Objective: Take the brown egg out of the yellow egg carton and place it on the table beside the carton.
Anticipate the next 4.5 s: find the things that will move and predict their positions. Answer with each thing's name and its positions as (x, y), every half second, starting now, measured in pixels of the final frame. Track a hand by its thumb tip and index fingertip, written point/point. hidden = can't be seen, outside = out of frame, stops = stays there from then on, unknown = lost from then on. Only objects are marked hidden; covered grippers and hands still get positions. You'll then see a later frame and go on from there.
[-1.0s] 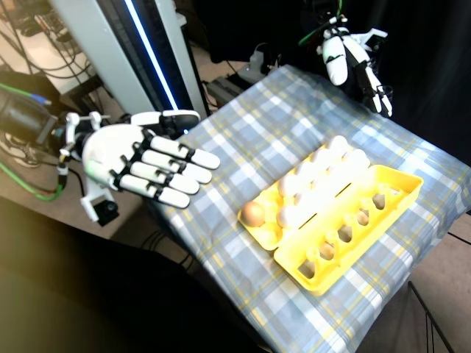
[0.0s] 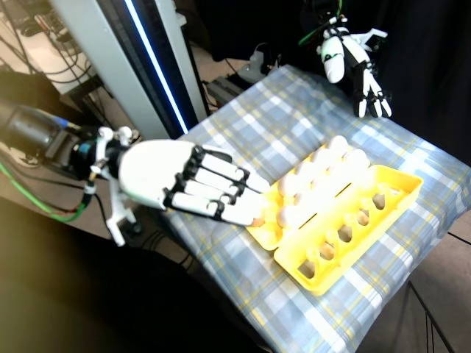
brown egg: (252, 214) (252, 214) (252, 214) (252, 214) (252, 211) (249, 206) (249, 146) hidden hidden (254, 162)
left robot hand: (230, 158)/(268, 188) (233, 174)/(270, 201) (235, 190)/(272, 215) (237, 205)/(274, 229) (237, 205)/(271, 217) (235, 202)/(269, 204) (235, 145)/(267, 151) (243, 150)/(280, 148) (240, 151)/(282, 148) (229, 131)/(269, 152)

